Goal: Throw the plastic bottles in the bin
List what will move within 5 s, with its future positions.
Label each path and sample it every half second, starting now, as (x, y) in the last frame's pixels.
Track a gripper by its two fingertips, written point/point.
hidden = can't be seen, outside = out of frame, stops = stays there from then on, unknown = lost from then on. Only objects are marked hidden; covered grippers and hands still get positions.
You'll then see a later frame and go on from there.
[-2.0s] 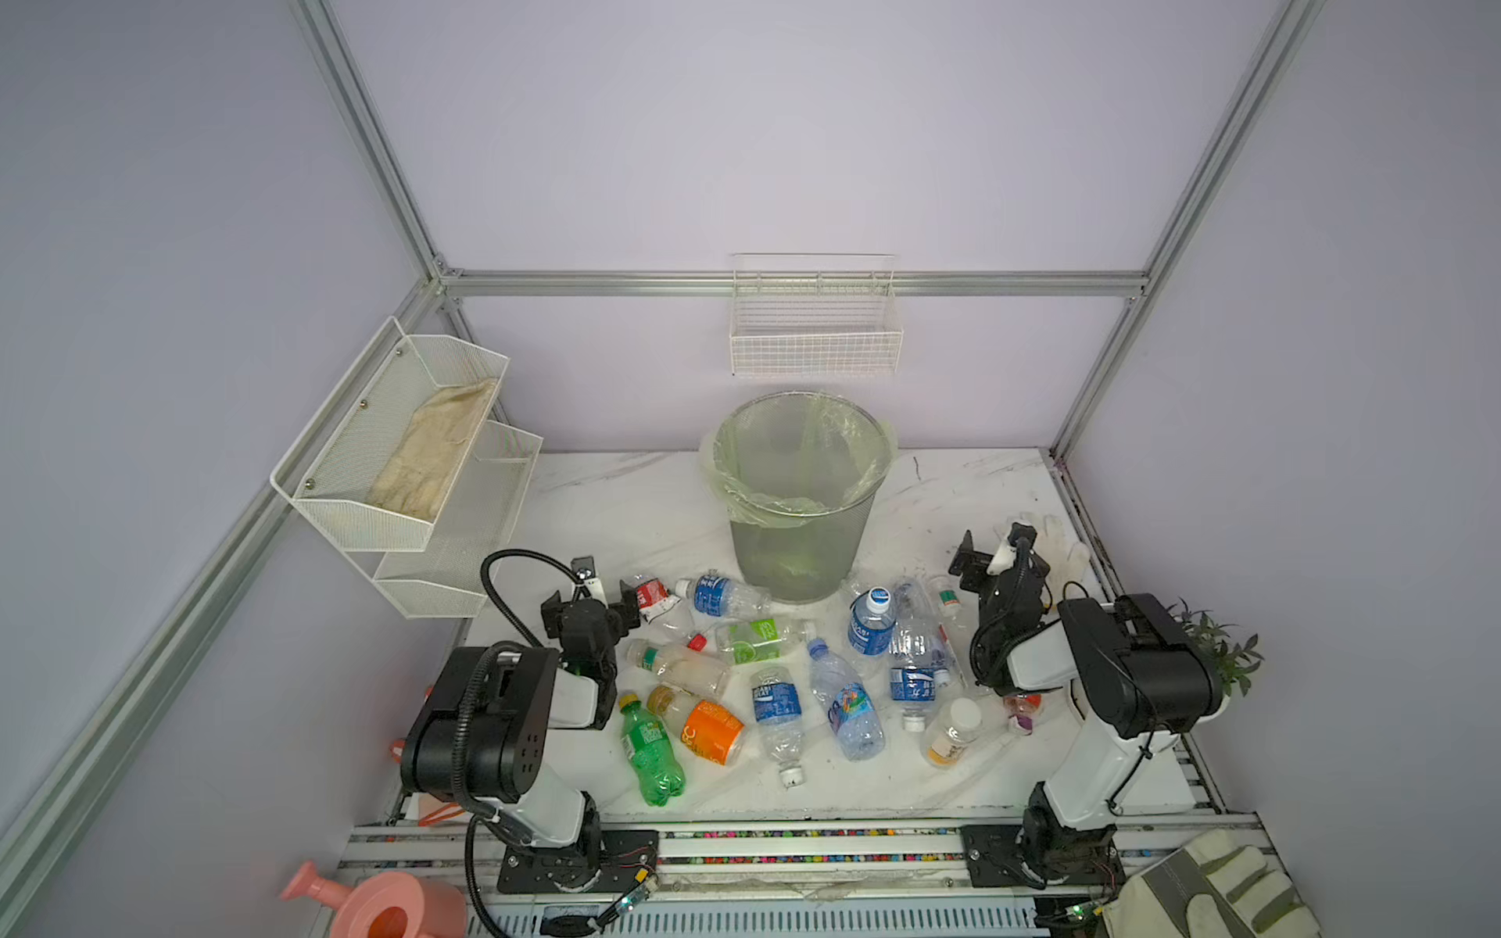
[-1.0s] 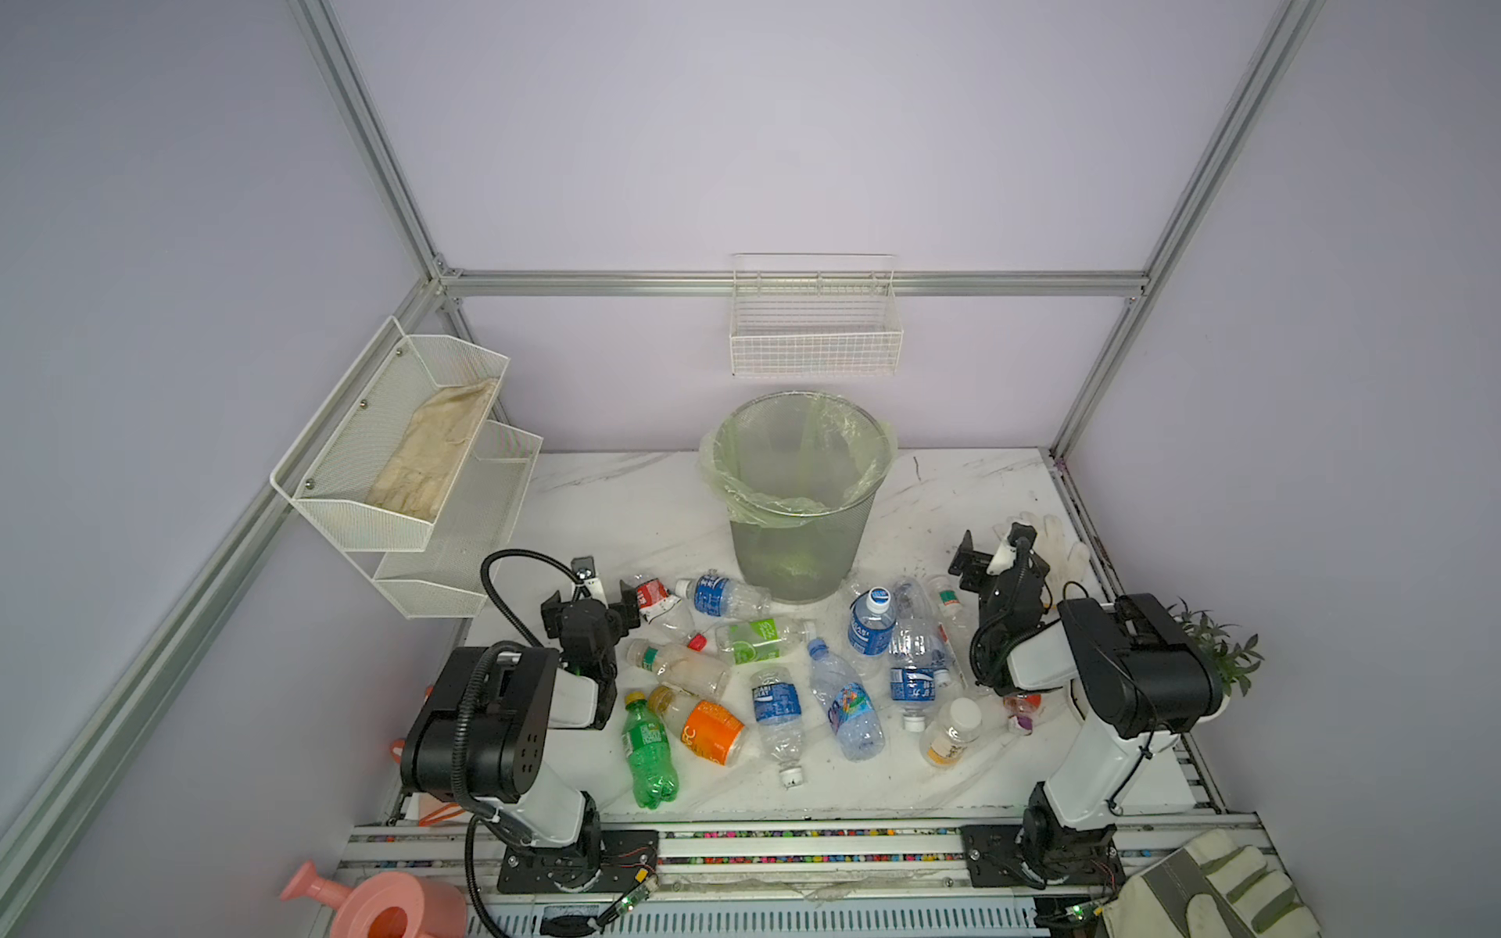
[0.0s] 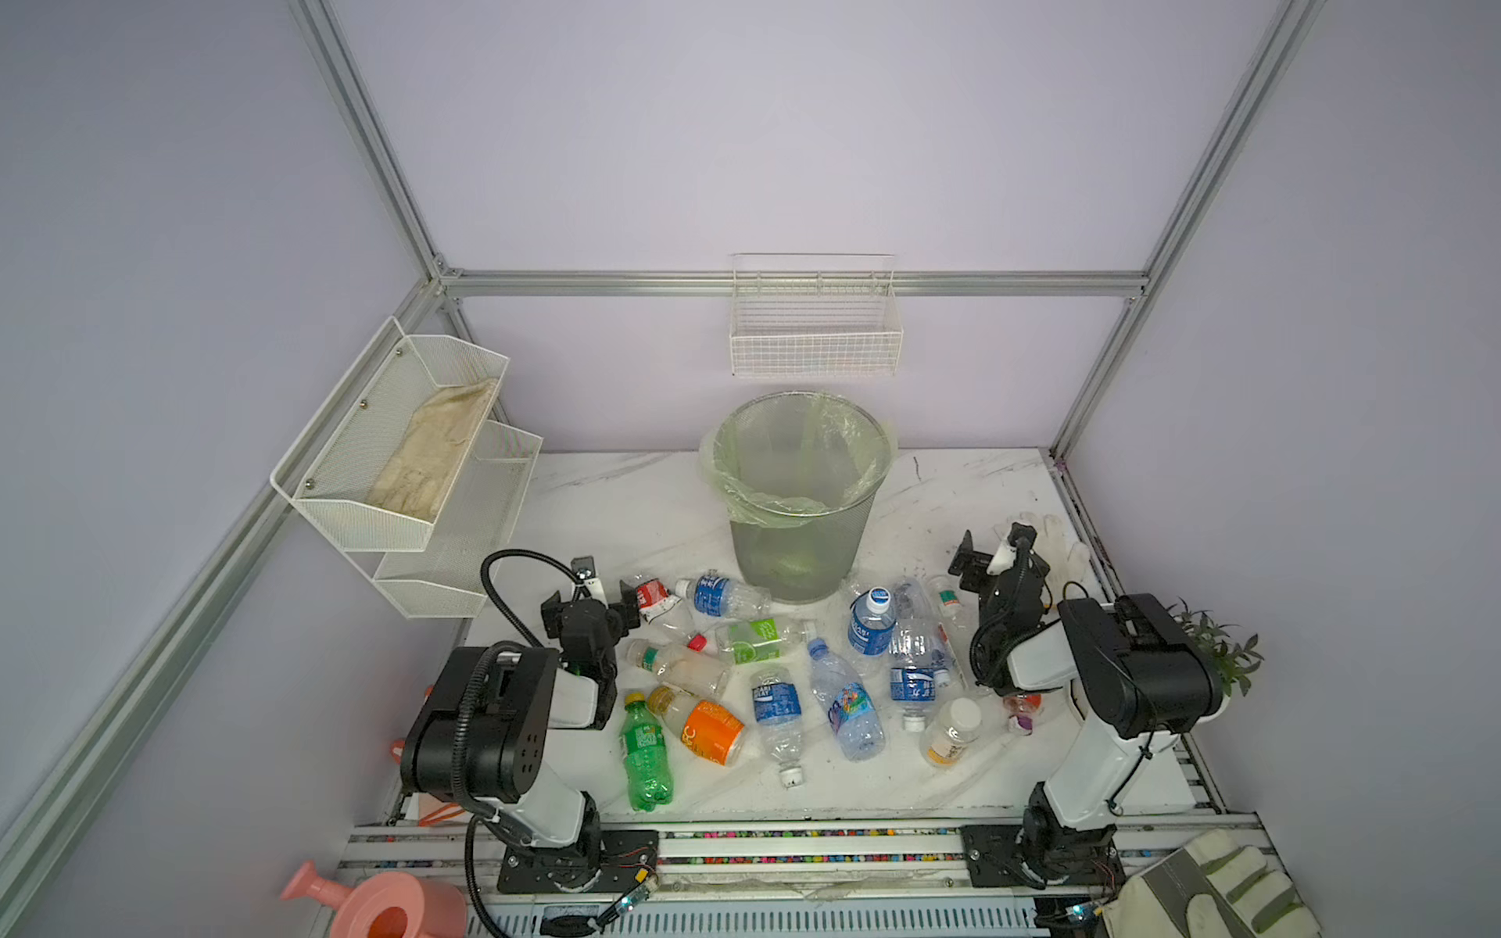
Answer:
robot's left gripper: (561, 592)/(620, 583) (561, 592)/(620, 583) (561, 592)/(620, 583) (561, 592)/(620, 583) (561, 592)/(620, 583) (561, 592)/(620, 583) (561, 592)/(620, 583) (561, 592)/(620, 583) (561, 593)/(620, 585) (555, 580)/(616, 571) (552, 534)/(619, 520)
robot's right gripper: (968, 533)/(1024, 545) (968, 533)/(1024, 545) (968, 533)/(1024, 544) (968, 533)/(1024, 544) (968, 532)/(1024, 544) (968, 532)/(1024, 544) (968, 532)/(1024, 544) (968, 532)/(1024, 544) (968, 532)/(1024, 544) (990, 513)/(1049, 530) (1002, 479)/(1054, 503)

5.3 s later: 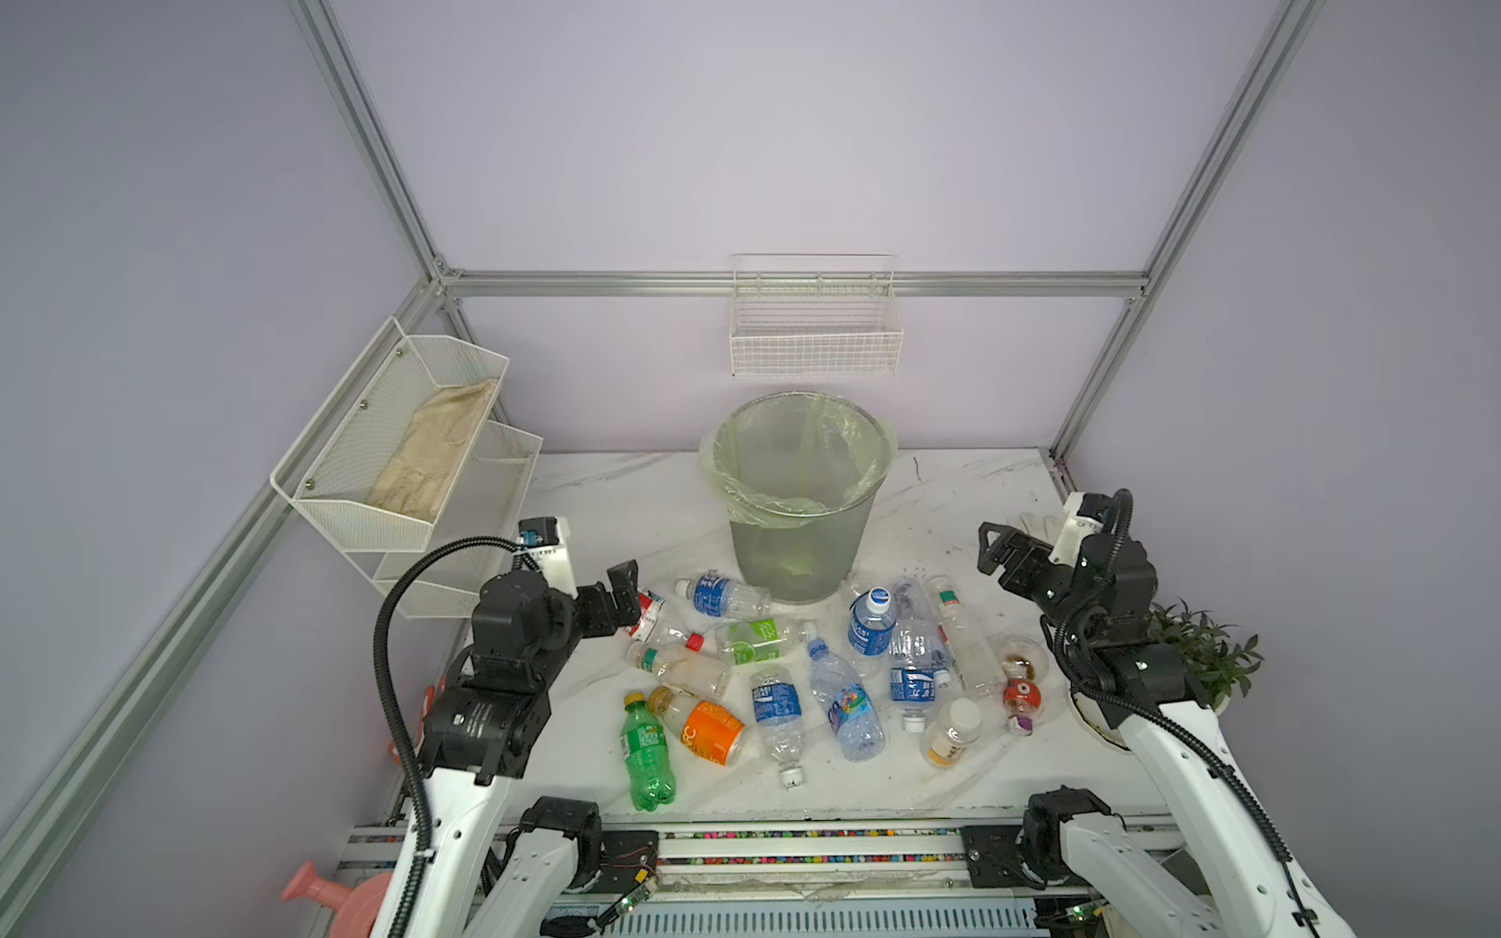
large Pocari Sweat bottle: (870, 624) (870, 624) (870, 624) (870, 624) (870, 624) (870, 624) (864, 627) (859, 625) (874, 595) (944, 540) (970, 487)
robot's left gripper: (566, 572)/(635, 564) (586, 618)/(650, 617) (593, 620)/(656, 620) (602, 621)/(663, 619) stops
robot's right gripper: (981, 526)/(1033, 549) (919, 583)/(971, 597) (935, 622)/(984, 640) (906, 628)/(955, 641) (850, 620)/(903, 619) (854, 594)/(900, 597) (856, 599)/(886, 601) (869, 600)/(890, 601) (890, 566)/(912, 568) (1008, 525)/(1024, 528) (1065, 501)/(1075, 503)

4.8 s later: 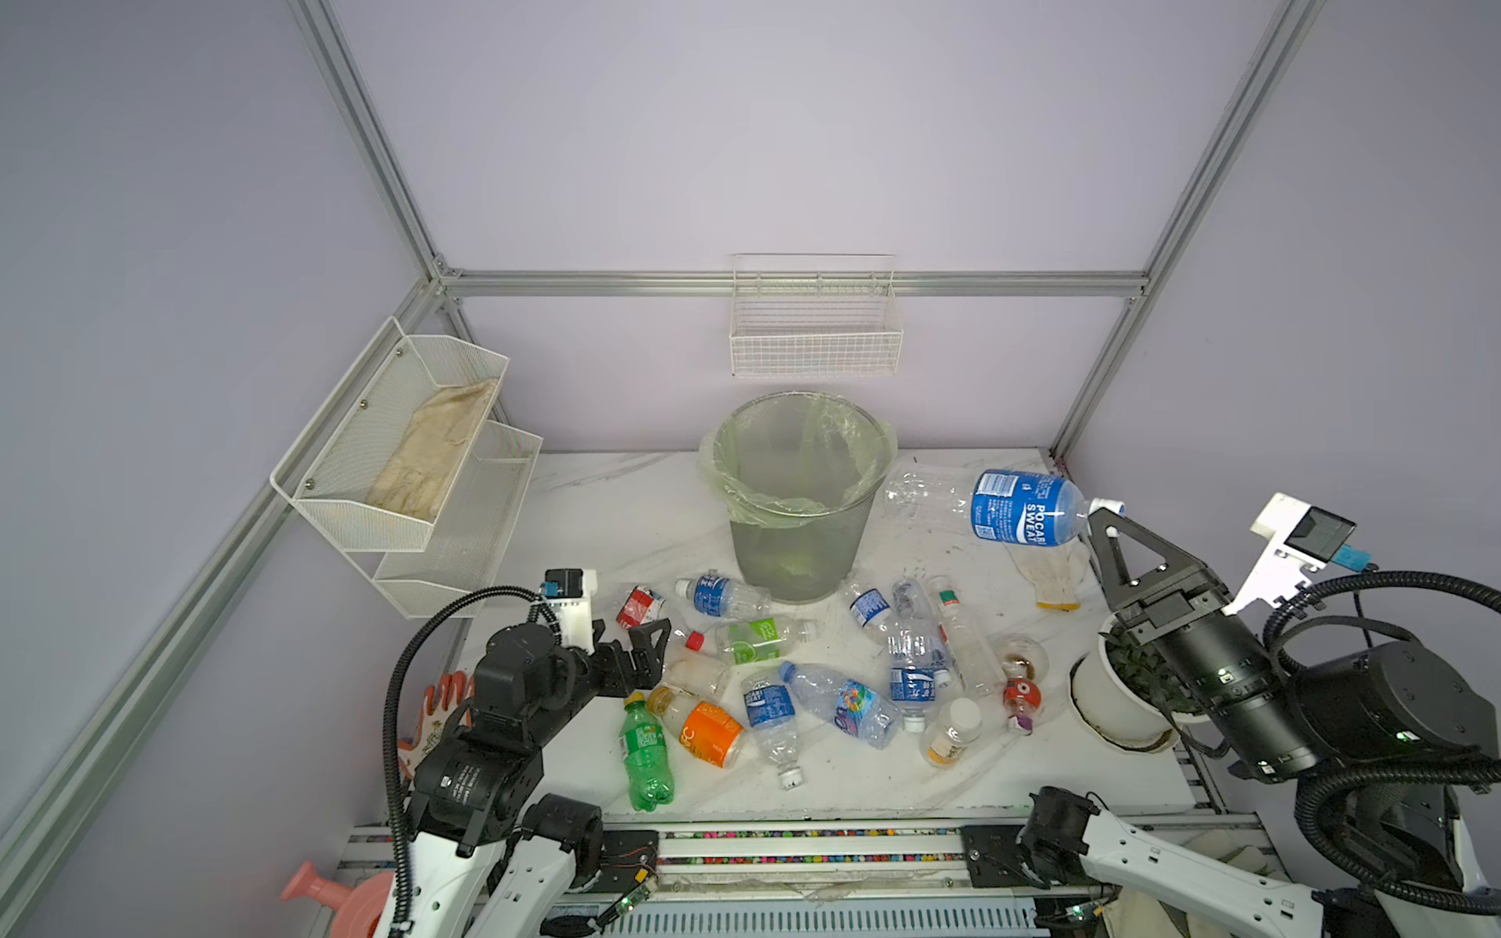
large Pocari Sweat bottle: (994, 504) (933, 462) (824, 474) (798, 512) (790, 536) (783, 551) stops
robot's left gripper: (607, 623)/(669, 623) (609, 624)/(671, 624) (614, 626)/(675, 628) (615, 626)/(676, 628) (628, 633)/(688, 629) (687, 670)/(745, 670) (725, 714)/(785, 720) (729, 713)/(789, 715) (719, 703)/(780, 700) (623, 725)/(680, 698) (615, 759)/(668, 729)
robot's right gripper: (1084, 512)/(1092, 514) (998, 461)/(1014, 464) (784, 425)/(858, 424) (880, 421)/(956, 427) (923, 516)/(991, 528) (929, 558)/(993, 573) (932, 571)/(993, 588) (947, 579)/(1005, 599) (946, 583)/(1004, 603) (935, 588)/(995, 606) (929, 592)/(988, 610)

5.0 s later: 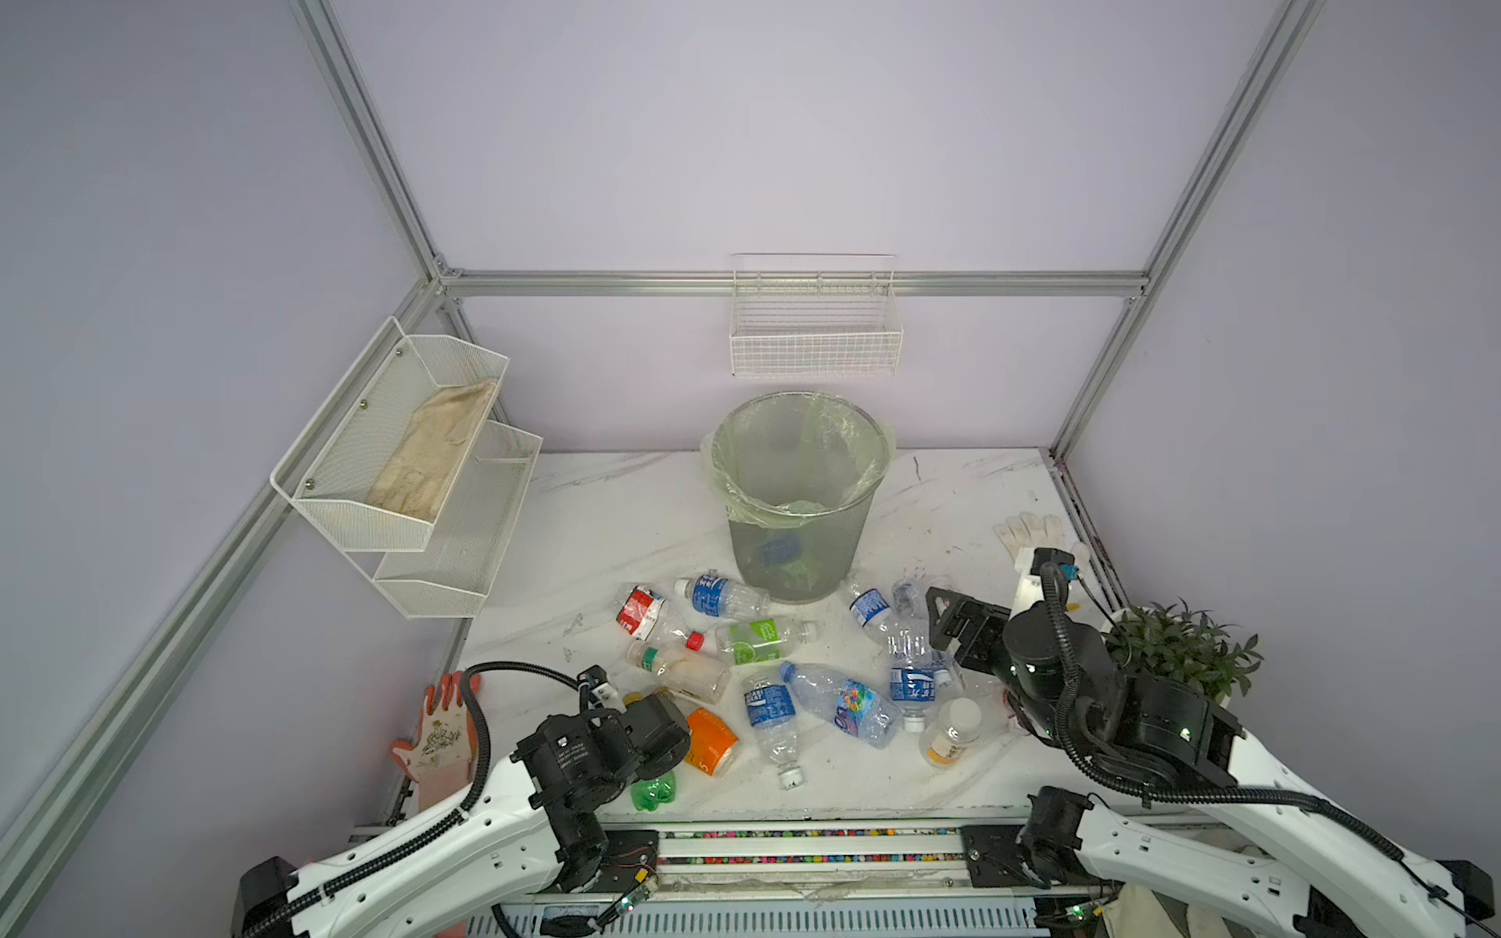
green soda bottle: (647, 750) (647, 750) (649, 748) (652, 719) (657, 650) (665, 532) (644, 433) (559, 407) (670, 407) (735, 486) (800, 565)
robot's left gripper: (615, 759)/(668, 729) (628, 765)/(673, 739) (637, 761)/(669, 741) (640, 729)/(672, 710) (643, 677)/(674, 660) (666, 578)/(702, 571) (630, 422)/(673, 436) (592, 395)/(637, 416) (681, 373)/(726, 392) (771, 373)/(838, 388) (631, 327)/(724, 348)
robot's right gripper: (929, 592)/(988, 610) (926, 594)/(987, 612) (929, 600)/(989, 619) (932, 602)/(991, 621) (934, 605)/(992, 623) (931, 612)/(989, 629) (931, 623)/(989, 637) (928, 617)/(988, 631) stops

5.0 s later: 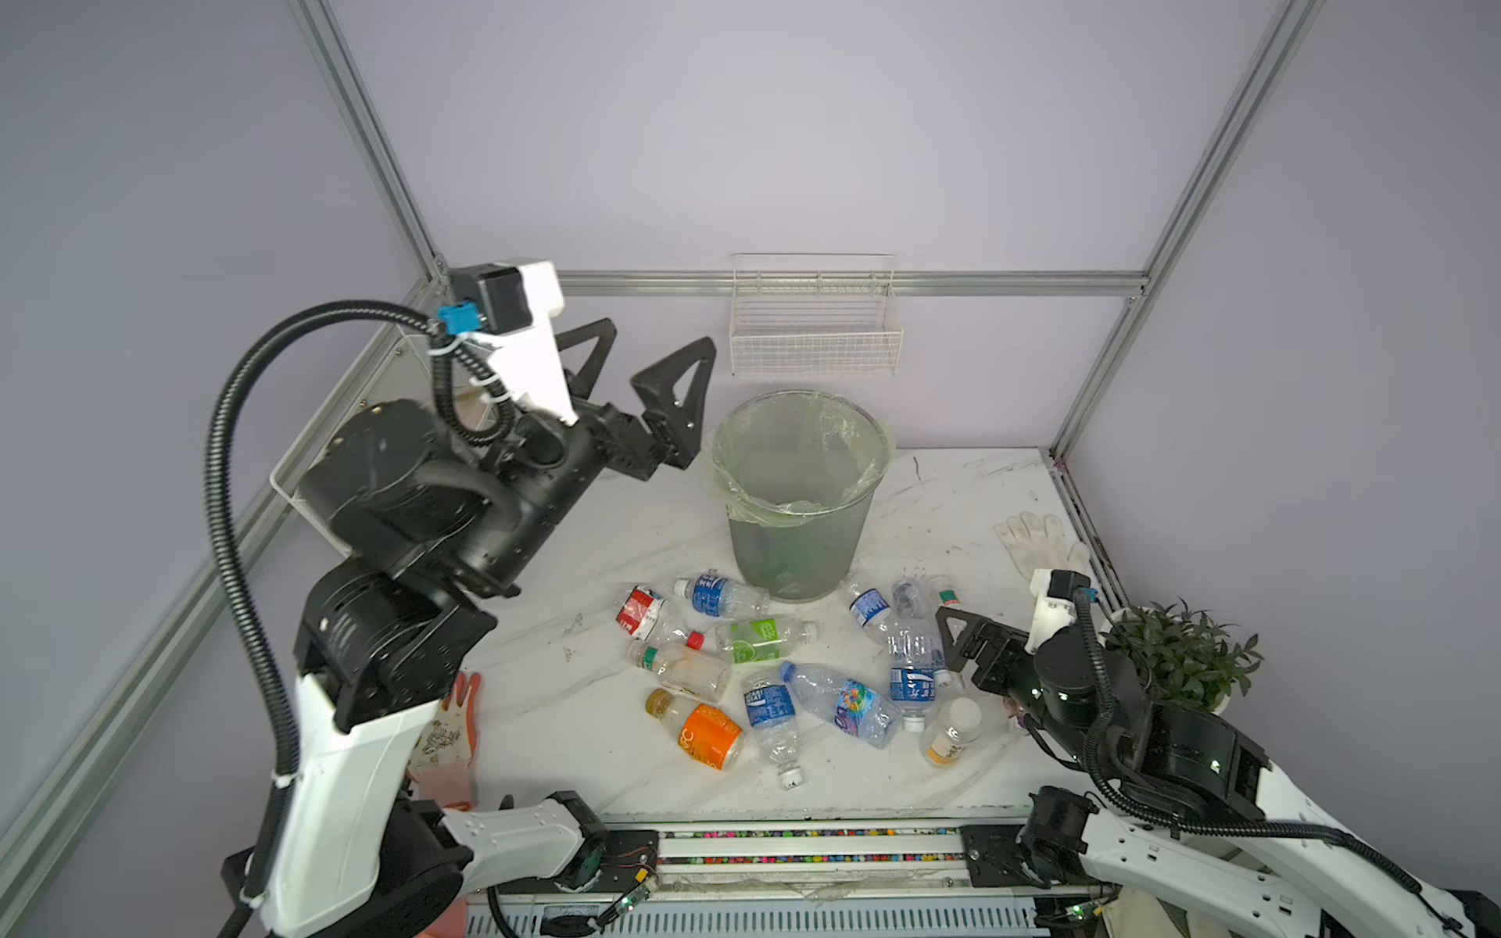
clear bottle with yellow label: (950, 732) (950, 732) (950, 732) (950, 732) (950, 732) (947, 732) (941, 732) (919, 668) (924, 603) (980, 591) (889, 464)
robot's left gripper: (631, 327)/(724, 348) (636, 554)/(701, 574) (636, 614)/(693, 624) (639, 640)/(694, 647) (639, 653)/(692, 658) (641, 651)/(696, 655) (651, 643)/(711, 650) (655, 635)/(714, 642) (658, 635)/(715, 640) (676, 630)/(731, 634) (689, 625)/(743, 630)
robot's right gripper: (937, 612)/(992, 630) (928, 629)/(987, 652) (936, 653)/(997, 679) (926, 671)/(987, 693) (925, 691)/(987, 710) (926, 704)/(982, 719) (926, 706)/(965, 717) (912, 637)/(952, 649) (938, 575)/(972, 589) (1005, 567)/(1029, 582) (914, 448)/(951, 462)

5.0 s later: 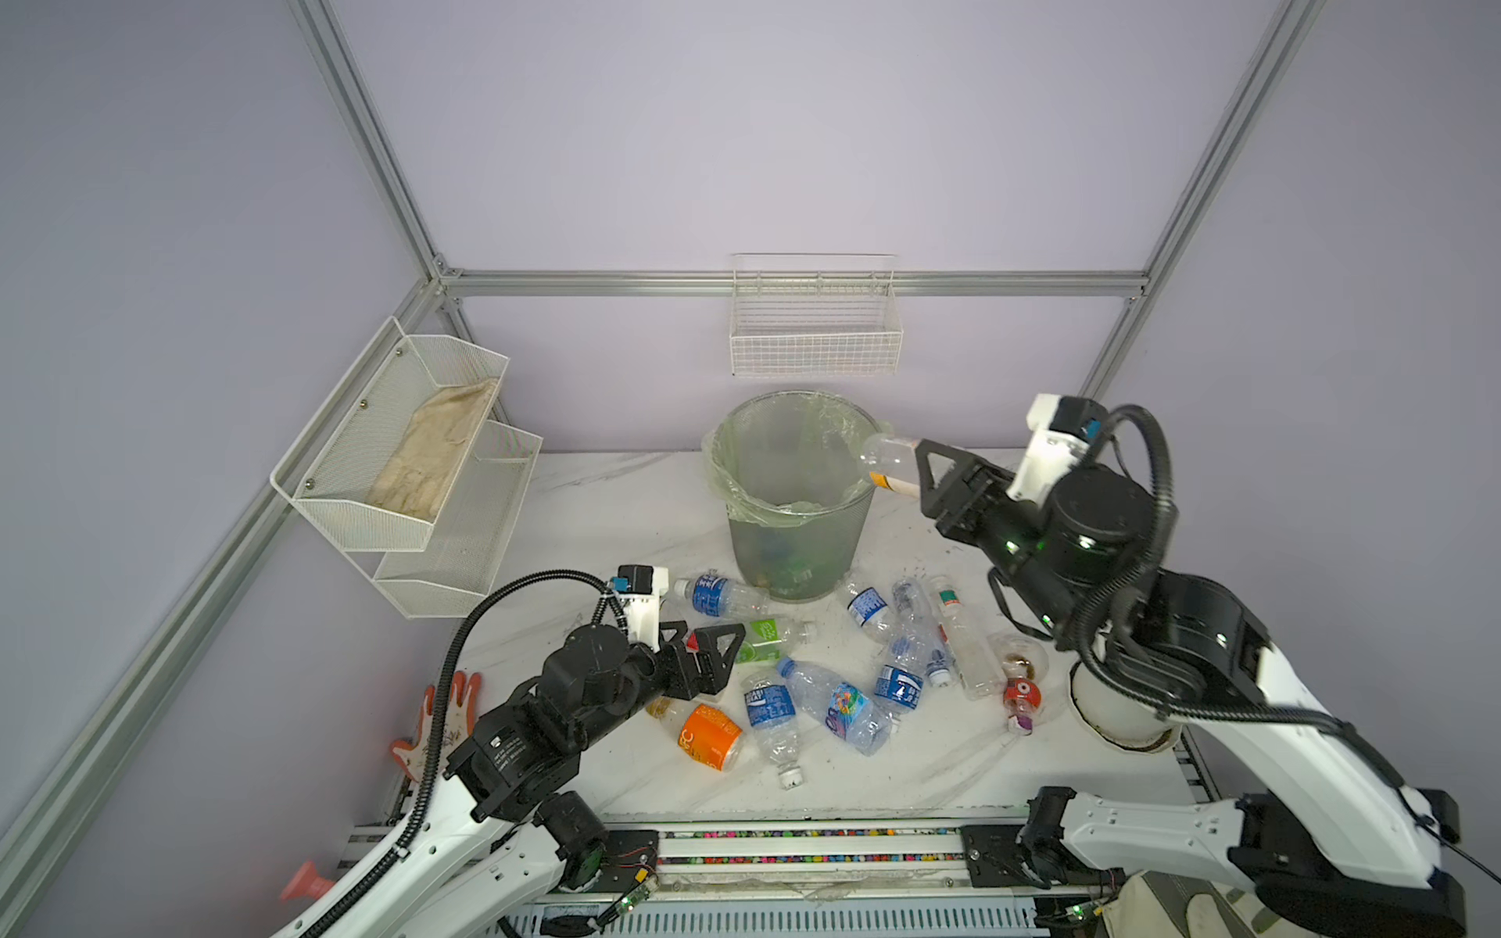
clear bottle with yellow label: (889, 464) (783, 478) (788, 497) stops
water bottle with blue label: (901, 678) (901, 678) (901, 678) (901, 678) (901, 678) (901, 678) (898, 681) (883, 692) (866, 694) stops
small bottle with blue cap: (877, 619) (877, 619) (877, 619) (877, 619) (877, 619) (877, 619) (875, 618) (863, 612) (849, 602) stops
robot's left gripper: (689, 625)/(743, 630) (683, 629)/(735, 632) (685, 634)/(737, 635) (689, 646)/(745, 643) stops
robot's right gripper: (914, 448)/(951, 462) (795, 422)/(862, 430) (877, 438)/(947, 451) (924, 528)/(990, 546) (934, 581)/(997, 605) (942, 601)/(1000, 628) (939, 619)/(996, 644) (933, 635)/(990, 657) (934, 635)/(980, 654) (939, 634)/(968, 648) (944, 616)/(972, 630)

